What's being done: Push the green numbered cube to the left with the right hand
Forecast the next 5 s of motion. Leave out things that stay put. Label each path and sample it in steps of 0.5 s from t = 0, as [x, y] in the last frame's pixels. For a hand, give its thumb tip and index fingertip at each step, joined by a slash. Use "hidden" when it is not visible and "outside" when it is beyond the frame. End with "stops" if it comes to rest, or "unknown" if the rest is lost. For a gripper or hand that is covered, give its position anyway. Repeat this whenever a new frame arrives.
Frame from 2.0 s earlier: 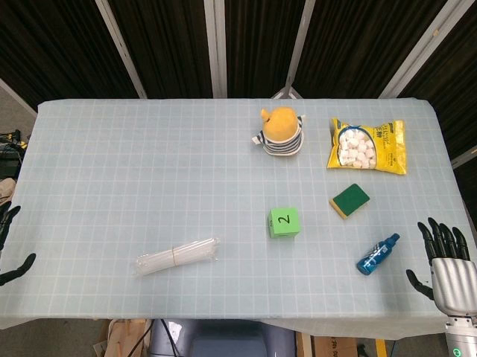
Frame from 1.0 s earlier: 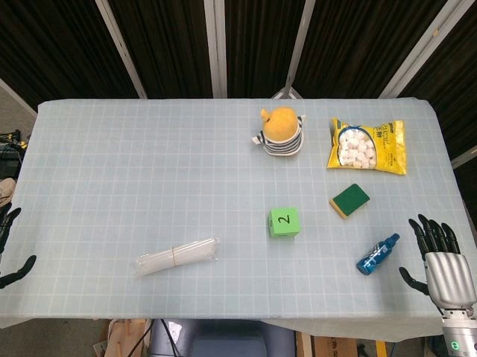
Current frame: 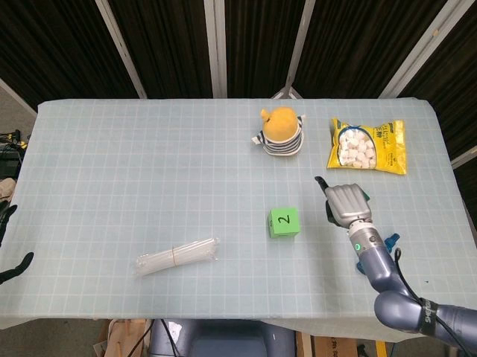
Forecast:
green numbered cube: [284, 222] [284, 222] [284, 222] [284, 222] [285, 224] [287, 226] [286, 231] [286, 233] [284, 235] [277, 241] [269, 245]
right robot hand: [329, 218]/[317, 178] [304, 226]/[291, 193] [302, 229]/[290, 199] [302, 233]/[289, 204] [304, 234]/[292, 206] [311, 238]/[299, 210] [314, 245]/[300, 217] [319, 251]/[304, 224] [320, 257]/[304, 231] [314, 266]/[296, 241] [305, 272]/[285, 248]

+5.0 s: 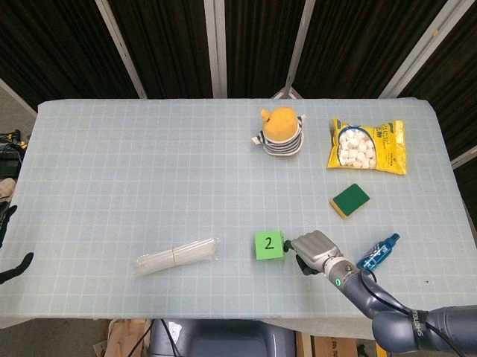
green numbered cube: [269, 245] [275, 246] [270, 248] [269, 249] [269, 250] [266, 252] [263, 251] [260, 245] [261, 235] [262, 230] [262, 230]
right robot hand: [305, 272]/[285, 248] [311, 275]/[291, 251] [306, 284]/[285, 260] [304, 288]/[283, 264] [301, 290]/[280, 267] [294, 295]/[272, 274] [285, 296]/[261, 272] [279, 289]/[255, 264] [277, 278]/[254, 253] [288, 278]/[264, 251] [337, 251]/[319, 220]

